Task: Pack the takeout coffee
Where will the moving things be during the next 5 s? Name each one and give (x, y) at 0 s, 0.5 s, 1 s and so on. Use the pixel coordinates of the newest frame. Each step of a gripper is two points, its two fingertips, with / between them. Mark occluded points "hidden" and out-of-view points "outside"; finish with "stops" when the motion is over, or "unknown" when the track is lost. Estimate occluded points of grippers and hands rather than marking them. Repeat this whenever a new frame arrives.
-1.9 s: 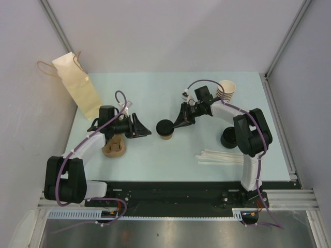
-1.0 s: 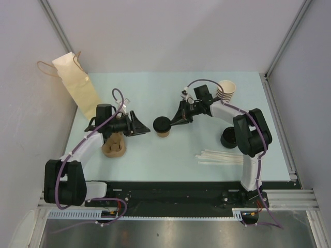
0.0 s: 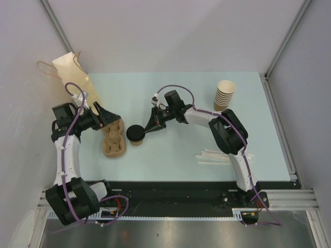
coffee cup with black lid: (136, 135) (136, 133) (136, 120) (136, 109) (135, 108) stops
robot's left gripper: (113, 120)/(120, 116) (110, 122)/(117, 118) (110, 122)/(117, 118) (109, 125)/(116, 121) (109, 127)/(116, 123) (109, 127)/(116, 123) (108, 128)/(116, 123) (102, 127)/(109, 127) (114, 129)/(121, 131) (116, 129)/(120, 130) (117, 129)/(121, 130)
robot's right gripper: (144, 132)/(145, 132) (145, 132)/(145, 132) (145, 114)/(145, 114) (144, 109)/(144, 109) (144, 107)/(144, 107) (142, 106)/(145, 108) (141, 104)/(145, 107) (147, 108)/(150, 110) (137, 130)/(139, 131) (129, 130)/(131, 131) (127, 131)/(129, 133)

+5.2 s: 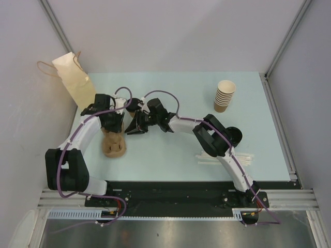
robot's left gripper: (118, 130)/(121, 131) (119, 131)/(120, 131) (120, 131)/(120, 131) (120, 130)/(120, 130) (119, 136)/(123, 137) (118, 136)/(125, 138) (119, 137)/(124, 138) (121, 137)/(121, 137) (118, 135)/(123, 136) stops
robot's right gripper: (125, 133)/(127, 134) (124, 136)/(126, 137) (124, 136)/(126, 138) (124, 137)/(126, 138) (123, 137)/(126, 138) (124, 138)/(126, 139) (124, 138)/(126, 139) (124, 138)/(126, 139) (126, 140)/(129, 141) stops

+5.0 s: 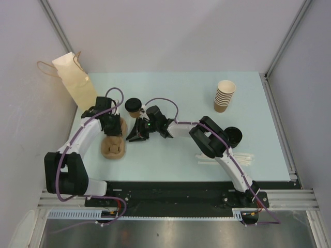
brown pulp cup carrier: (114, 138) (114, 137) (113, 136) (112, 135) (112, 134) (113, 134) (113, 134) (112, 134) (113, 133) (114, 130) (116, 127)
robot's left gripper: (119, 135)/(121, 135) (120, 135)/(120, 135) (118, 133)/(118, 133) (118, 132)/(118, 132) (117, 132)/(117, 132) (117, 132)/(117, 132) (117, 132)/(117, 132) (117, 132)/(117, 132) (118, 132)/(118, 132) (116, 126)/(116, 126) (117, 123)/(117, 123)
robot's right gripper: (127, 139)/(129, 141) (127, 139)/(130, 140) (126, 136)/(128, 137) (123, 131)/(125, 132) (121, 135)/(123, 136) (121, 137)/(121, 138) (120, 140)/(121, 140) (119, 140)/(120, 140) (122, 141)/(123, 141) (123, 141)/(124, 141) (131, 129)/(135, 130)

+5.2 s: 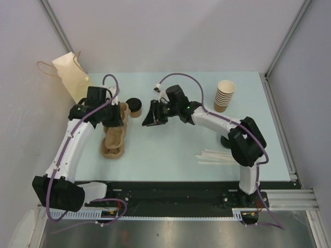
brown pulp cup carrier: (116, 126) (136, 125) (143, 127) (143, 129) stops
paper bag with handles: (78, 85) (78, 85) (78, 85) (78, 85) (78, 85) (78, 85) (78, 85) (78, 85) (77, 84) (71, 65) (92, 47)
robot's left gripper: (123, 124)/(123, 124) (146, 124)/(146, 124) (149, 128)/(149, 128) (146, 128)/(155, 132) (127, 94)/(143, 101) (69, 70)/(89, 79) (65, 80)/(82, 89) (67, 84)/(79, 92) (75, 89)/(75, 89) (70, 76)/(70, 76) (91, 48)/(91, 48)
robot's right gripper: (142, 125)/(146, 125) (169, 113)/(175, 114) (183, 108)/(189, 109) (185, 108)/(193, 110) (200, 100)/(213, 100) (207, 102)/(219, 102) (205, 103)/(217, 103) (205, 105)/(217, 105) (206, 104)/(217, 104) (206, 104)/(218, 105) (212, 101)/(223, 103)

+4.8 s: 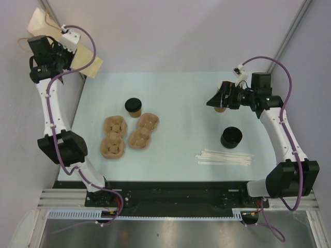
paper bag with handles: (63, 43) (130, 52) (165, 90) (180, 117) (182, 124) (178, 126) (177, 126) (177, 126) (177, 126) (177, 126) (180, 126)
robot's left gripper: (71, 56)/(71, 56) (126, 47)/(126, 47) (162, 88)/(162, 88) (176, 122)/(176, 122) (175, 145)/(175, 146) (184, 126)/(176, 141) (140, 93)/(146, 115) (110, 95)/(120, 102) (112, 95)/(122, 104) (125, 97)/(132, 108) (128, 94)/(135, 103)
robot's right gripper: (208, 103)/(219, 104) (227, 97)/(238, 100) (236, 97)/(247, 100) (237, 101)/(248, 103) (239, 99)/(250, 100) (228, 91)/(240, 87) (228, 88)/(240, 83) (218, 87)/(230, 78) (196, 83)/(206, 73) (185, 100)/(191, 89) (185, 101)/(185, 101)

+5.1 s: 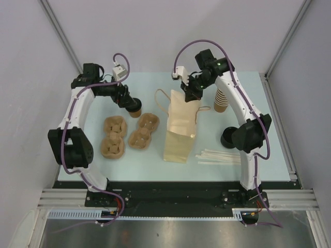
brown pulp cup carrier: (144, 131) (144, 131) (144, 131) (144, 131) (144, 131) (143, 132) (145, 130) (147, 129) (146, 101) (145, 66) (156, 53)
robot's left gripper: (130, 94)/(137, 103) (145, 95)/(148, 106) (146, 104)/(146, 112) (151, 110)/(149, 117) (151, 112)/(150, 115) (150, 113)/(149, 117) (150, 115)/(150, 115) (149, 108)/(149, 108) (137, 86)/(137, 86) (123, 47)/(123, 47) (130, 39)/(130, 39)
robot's right gripper: (186, 101)/(186, 101) (192, 103)/(192, 103) (192, 102)/(192, 102) (192, 102)/(192, 102) (193, 102)/(193, 102) (193, 102)/(193, 102) (194, 102)/(194, 102) (196, 104)/(196, 104) (195, 104)/(195, 104) (192, 106)/(192, 106) (191, 104)/(191, 104)

